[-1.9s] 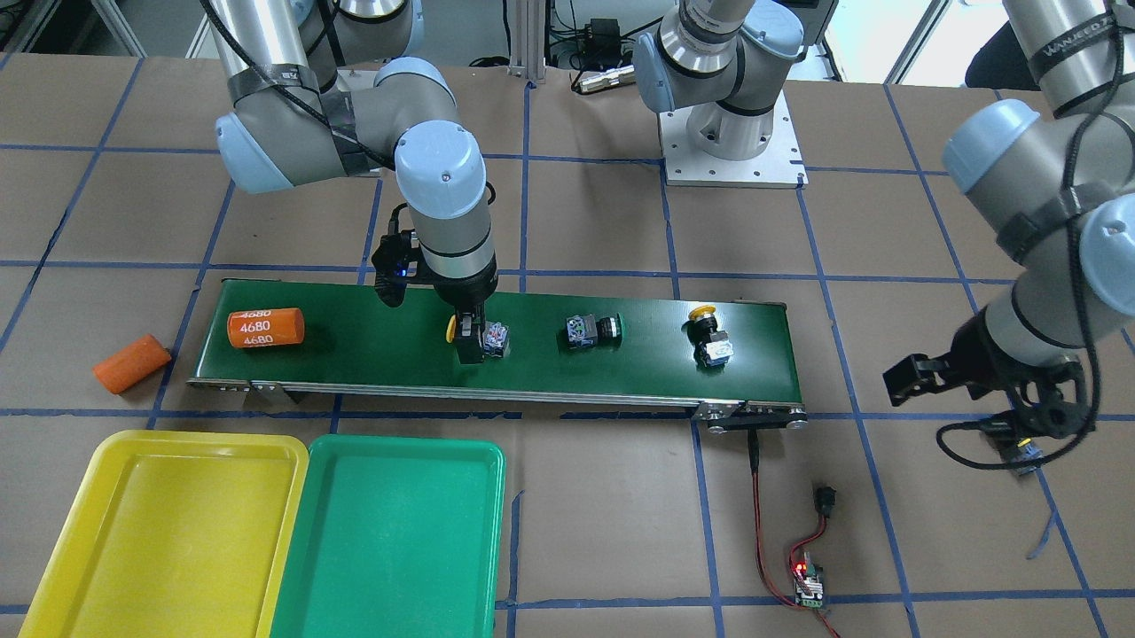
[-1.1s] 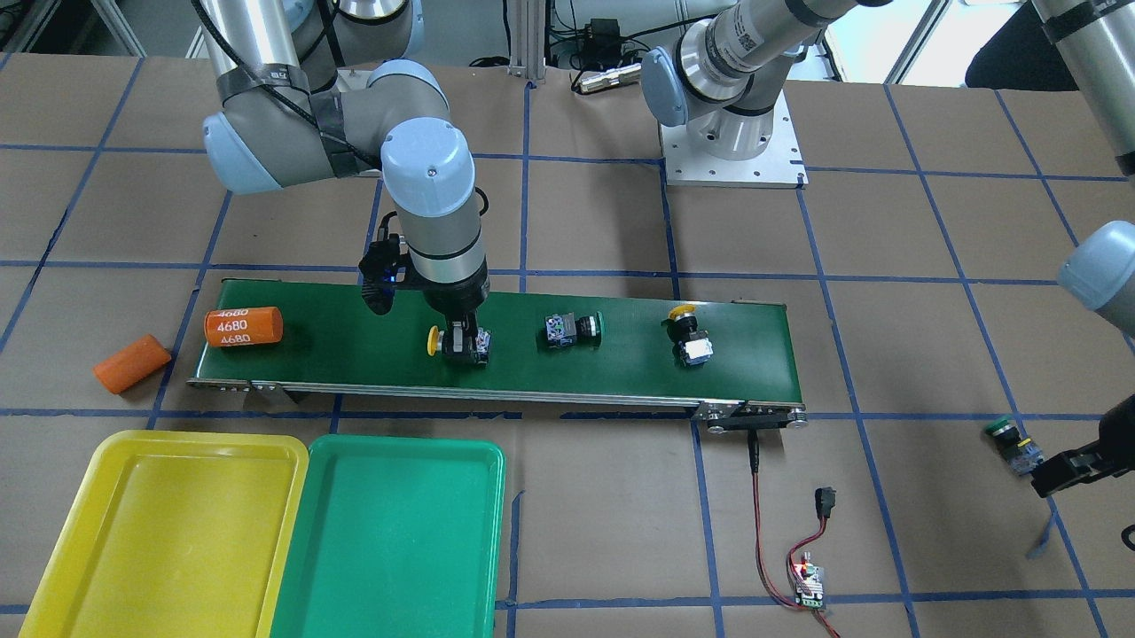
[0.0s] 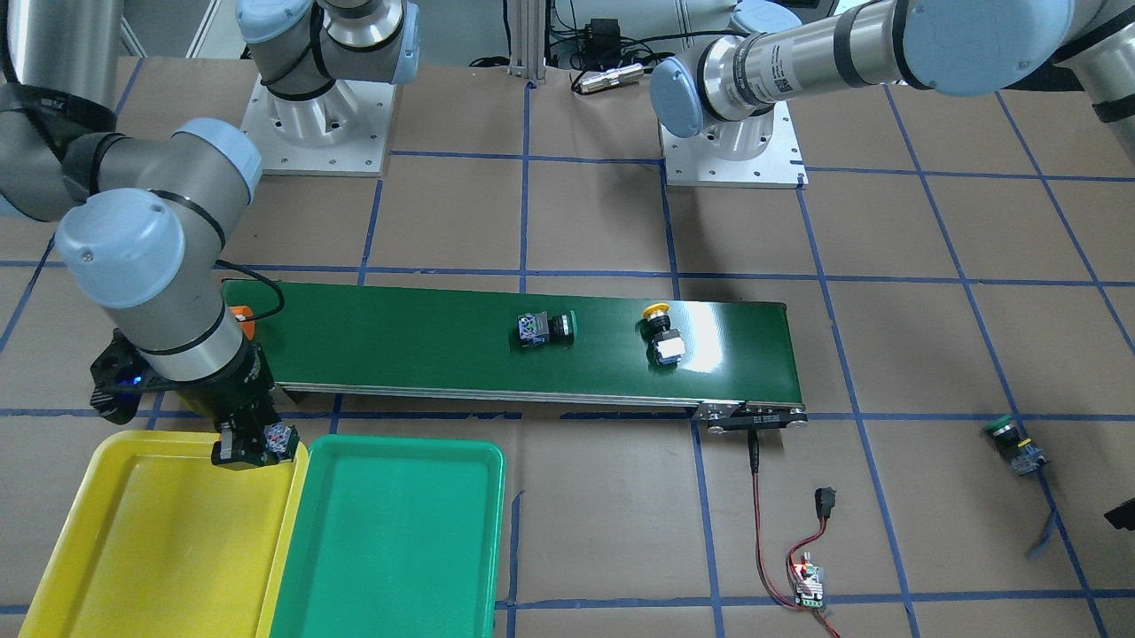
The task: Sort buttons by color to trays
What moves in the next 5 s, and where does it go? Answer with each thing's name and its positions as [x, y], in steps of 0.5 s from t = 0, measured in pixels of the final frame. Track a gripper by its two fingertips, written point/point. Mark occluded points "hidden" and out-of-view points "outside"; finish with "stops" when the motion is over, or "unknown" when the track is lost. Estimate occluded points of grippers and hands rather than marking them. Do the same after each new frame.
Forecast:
yellow-capped push button: [264, 441] [235, 472] [227, 494] [232, 502] [237, 487] stops
green-capped push button: [546, 328] [535, 328] [523, 327] [511, 326] [500, 326] [487, 325] [475, 324] [466, 327] [458, 332] [451, 337] [426, 390]
yellow-capped push button: [663, 335] [650, 334] [638, 333] [627, 333] [617, 332] [604, 331] [592, 330] [581, 330] [570, 330] [558, 330] [546, 330]
green-capped push button: [1014, 445] [1014, 445] [1014, 445] [1014, 444] [1013, 442] [970, 414] [855, 364] [786, 345] [748, 344] [716, 344] [701, 340]
orange cylinder with white print: [216, 324] [192, 333] hidden hidden [147, 390] stops
robot's left gripper: outside/[1111, 523] [1126, 494]/[1079, 523] [1075, 476]/[1028, 503] [1042, 439]/[1001, 463] [1012, 434]/[998, 442] [978, 407]/[962, 414] [862, 349]/[844, 352] [757, 322]/[737, 321] [736, 322]/[716, 321] [749, 343]/[697, 340] [769, 304]/[701, 302]
robot's right gripper: [267, 459]/[272, 426] [226, 498]/[229, 465] [217, 505]/[221, 471] [209, 515]/[220, 446] [279, 453]/[287, 385] [393, 379]/[396, 317] [431, 373]/[435, 313] [436, 366]/[439, 307] [435, 360]/[437, 304] [435, 350]/[435, 325] [412, 397]/[411, 369]

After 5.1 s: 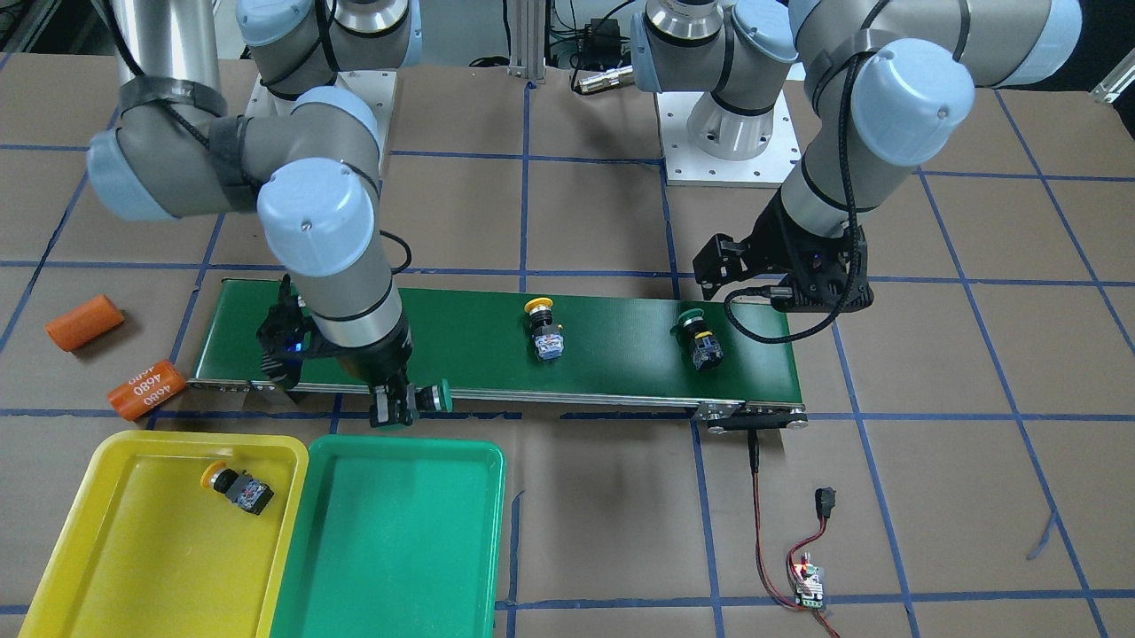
green-capped push button: [420, 402] [405, 447] [390, 493] [383, 514] stops
yellow-capped push button: [544, 330] [533, 329] [522, 328] [509, 328] [498, 328] [486, 327] [475, 326] [463, 328] [449, 330] [436, 332] [370, 365]
green-capped push button: [699, 339] [688, 339] [677, 339] [665, 339] [654, 337] [642, 337] [630, 337] [618, 337] [606, 337] [595, 337] [583, 336]
robot's left gripper: [775, 295]/[706, 295] [825, 249]/[747, 254] [829, 234]/[749, 240] [816, 224]/[736, 230] [817, 218]/[735, 222] stops
robot's right gripper: [404, 414]/[403, 386] [367, 505]/[368, 473] [359, 546]/[358, 482] [359, 508]/[331, 444] [389, 409]/[324, 371] [440, 339]/[360, 338] [436, 331]/[358, 342] [446, 323]/[374, 326] [469, 324]/[402, 326] [461, 330]/[407, 330] [423, 336]/[393, 335]

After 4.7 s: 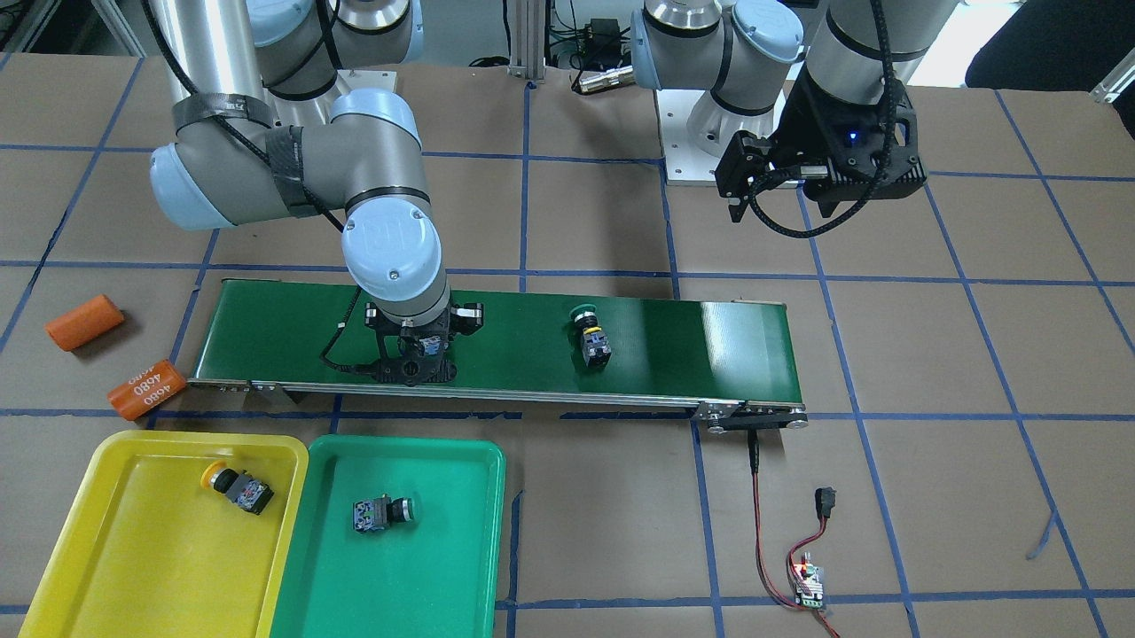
yellow-capped push button: [431, 333] [339, 382] [250, 431] [206, 487] [169, 533] stops
green-capped push button: [591, 337] [579, 336] [567, 335] [555, 334] [543, 333] [531, 333] [519, 333] [507, 332] [494, 331] [481, 331] [469, 331]
robot's right gripper: [447, 331]/[414, 331] [395, 347]/[363, 344] [264, 441]/[229, 435] [174, 521]/[137, 518] [179, 533]/[123, 530] [204, 468]/[114, 466] [241, 332]/[145, 331] [304, 295]/[214, 295] [368, 321]/[284, 324] [435, 331]/[358, 337] [474, 332]/[404, 334]

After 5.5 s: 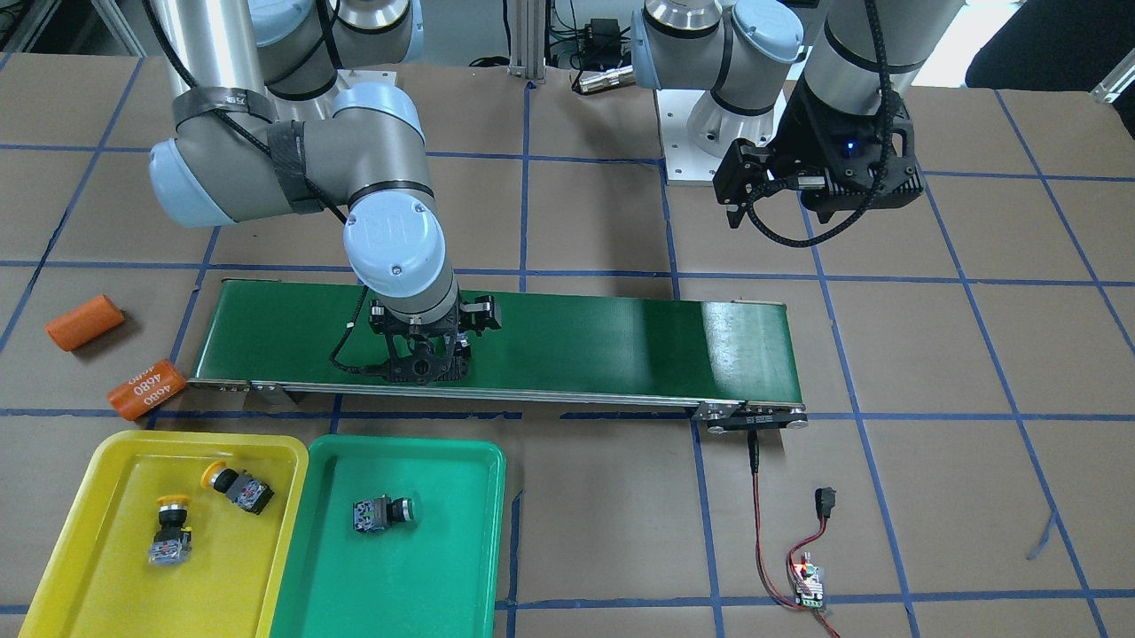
green-capped push button: [456, 331] hidden hidden hidden hidden [332, 505] stops
robot's right gripper: [474, 327]/[408, 329] [461, 332]/[416, 333] [443, 336]/[419, 336] [390, 396]/[363, 395] [357, 493]/[330, 491] [345, 509]/[319, 507] [358, 510]/[302, 506] [353, 457]/[274, 450] [336, 302]/[249, 295] [328, 252]/[240, 243] [327, 229]/[239, 221]

